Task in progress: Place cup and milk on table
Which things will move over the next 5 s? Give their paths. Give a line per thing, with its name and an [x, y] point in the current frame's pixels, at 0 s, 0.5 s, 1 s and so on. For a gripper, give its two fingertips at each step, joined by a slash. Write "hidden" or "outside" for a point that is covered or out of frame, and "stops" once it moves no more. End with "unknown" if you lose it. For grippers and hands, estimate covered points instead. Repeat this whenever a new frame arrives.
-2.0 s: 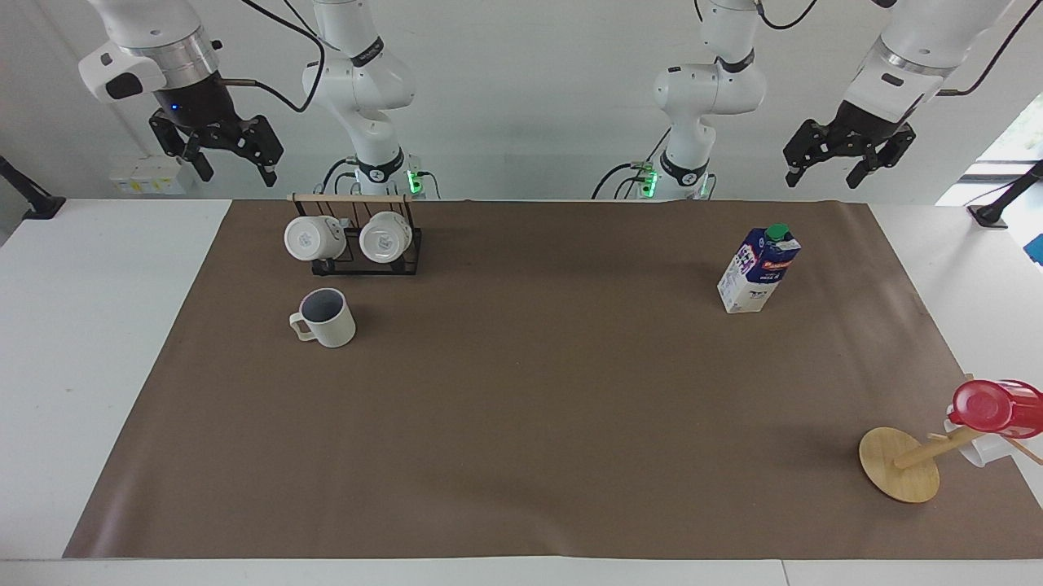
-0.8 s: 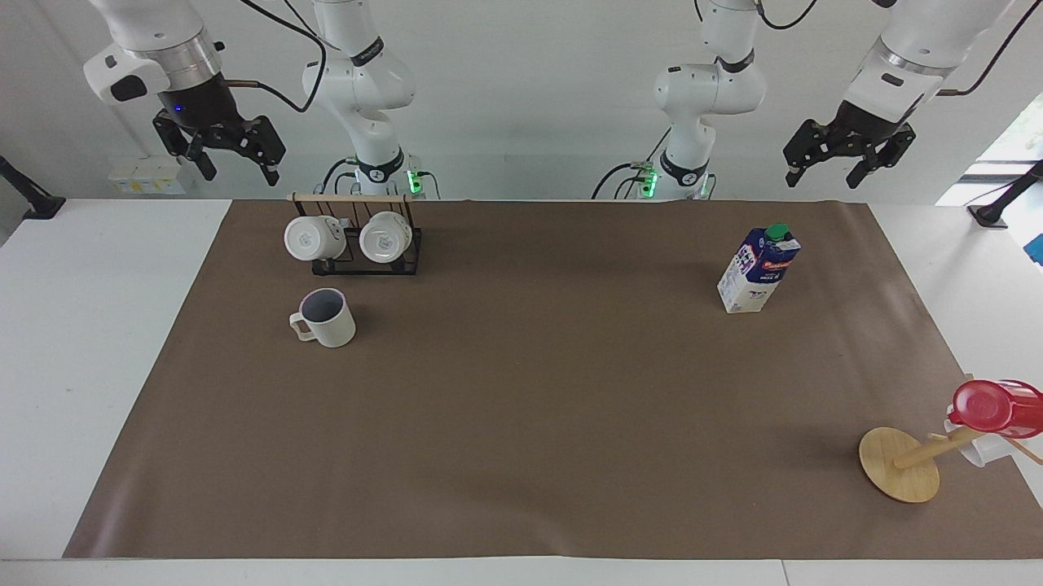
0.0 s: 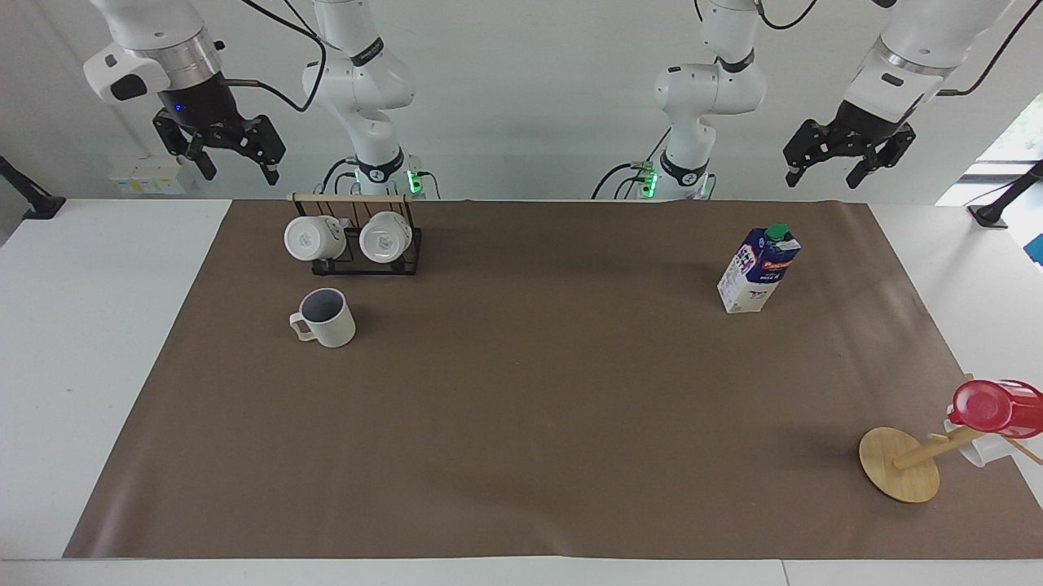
robot's right gripper: [213, 176]/[271, 181] [213, 176]/[271, 181] [215, 176]/[273, 181] [216, 176]/[274, 182] [236, 210]/[293, 213] [269, 264]/[323, 266] [300, 303]/[349, 303] [317, 310]/[363, 311] [322, 316]/[364, 320] [342, 322]/[351, 322] [342, 333]/[344, 333]

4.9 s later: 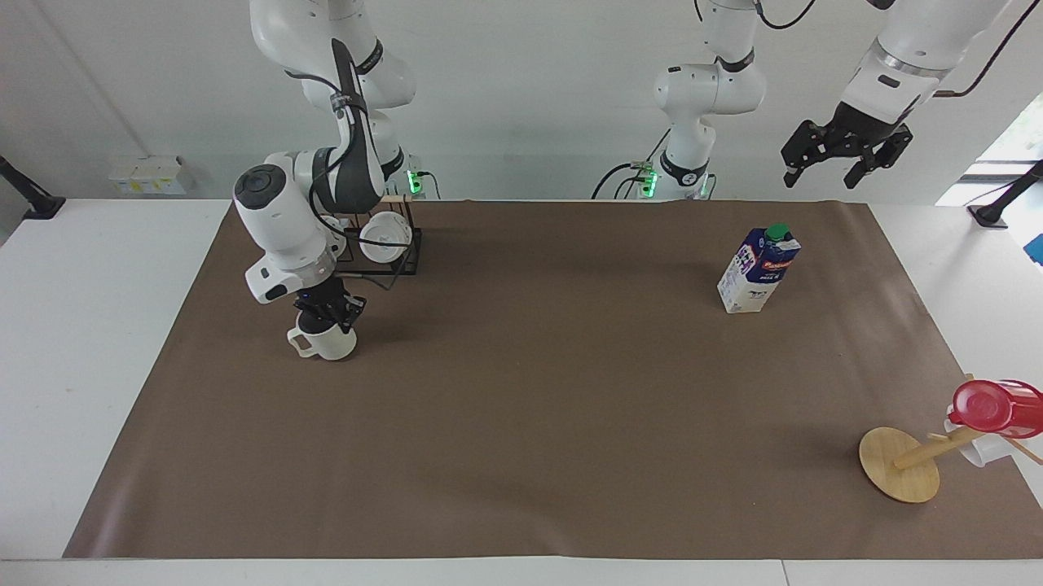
white mug with dark interior: [324, 332] [339, 325] [414, 303] [475, 289] [511, 307] [521, 319] stops
robot's left gripper: [792, 183]/[848, 184] [788, 202]/[840, 202] [779, 226]/[828, 227] [764, 238]/[811, 240] [761, 242]/[808, 243] [755, 247]/[801, 249] [749, 251]/[795, 253] [749, 251]/[795, 254] [753, 252]/[792, 256] [757, 254]/[786, 257] [768, 251]/[795, 253]
robot's right gripper: [343, 330]/[346, 330] [358, 322]/[361, 323] [436, 299]/[439, 299] [499, 281]/[502, 281] [540, 308]/[542, 308] [545, 321]/[547, 322] [545, 320]/[548, 320] [539, 319]/[553, 321] [526, 311]/[571, 315] [495, 282]/[545, 285] [412, 264]/[465, 269]

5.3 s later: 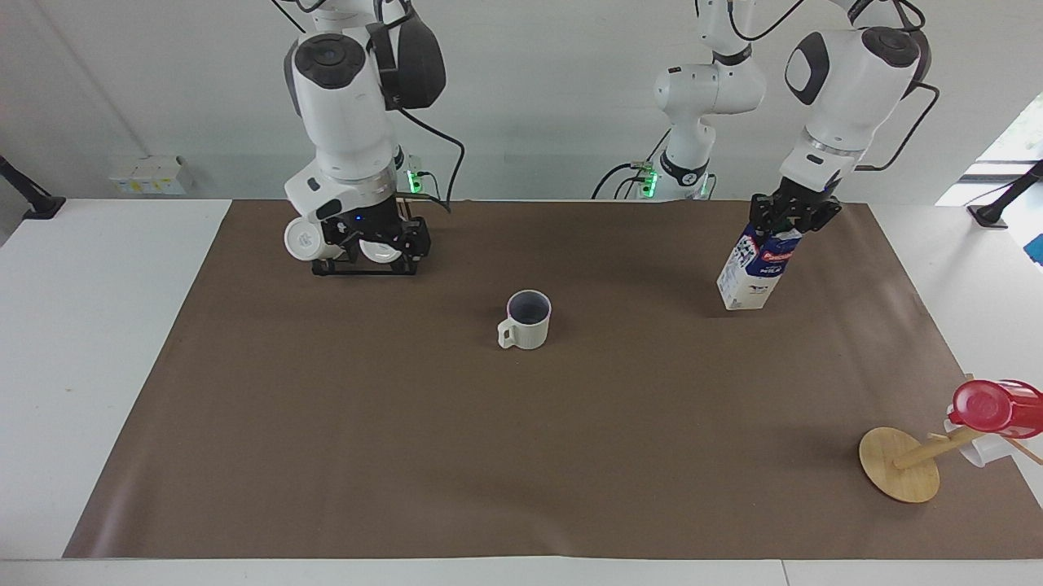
blue and white milk carton: [758, 264] [695, 258] [656, 274] [625, 291] [613, 299] [603, 301] stops
robot's left gripper: [761, 244]/[788, 245] [694, 234]/[719, 232] [654, 252]/[679, 251] [620, 273]/[645, 271] [608, 281]/[634, 279] [599, 282]/[624, 279] [595, 286]/[621, 283] [585, 283]/[627, 279] [576, 277]/[621, 274] [605, 238]/[654, 232] [725, 212]/[779, 211]
robot's right gripper: [356, 260]/[411, 267] [261, 252]/[317, 259] [226, 227]/[284, 234] [214, 176]/[275, 182] stops

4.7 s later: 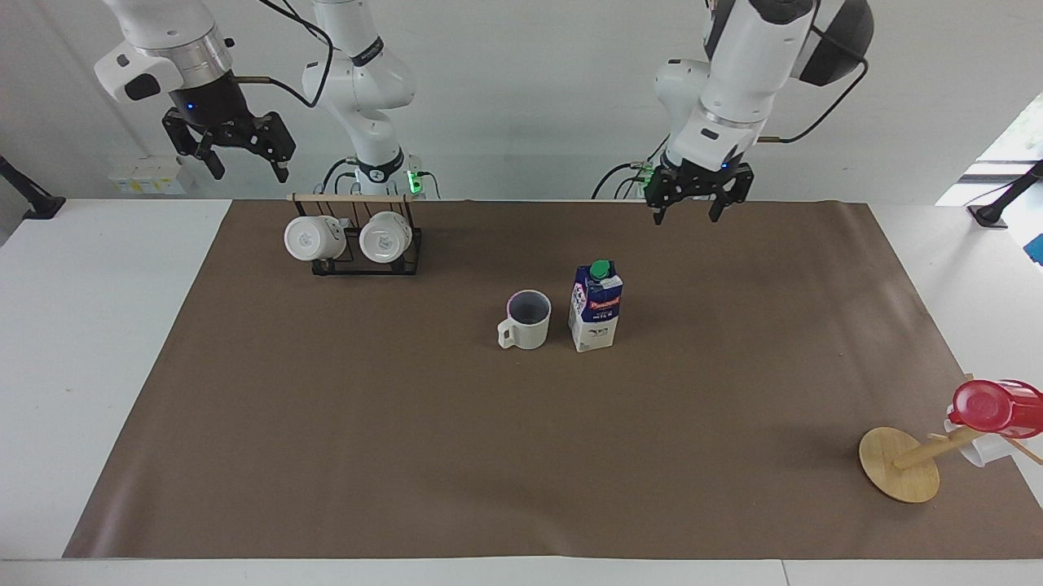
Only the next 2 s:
robot's left gripper: [660, 222]/[711, 219] [759, 207]/[814, 205] [787, 200]/[843, 200] [792, 199]/[848, 199] [783, 195]/[839, 196]

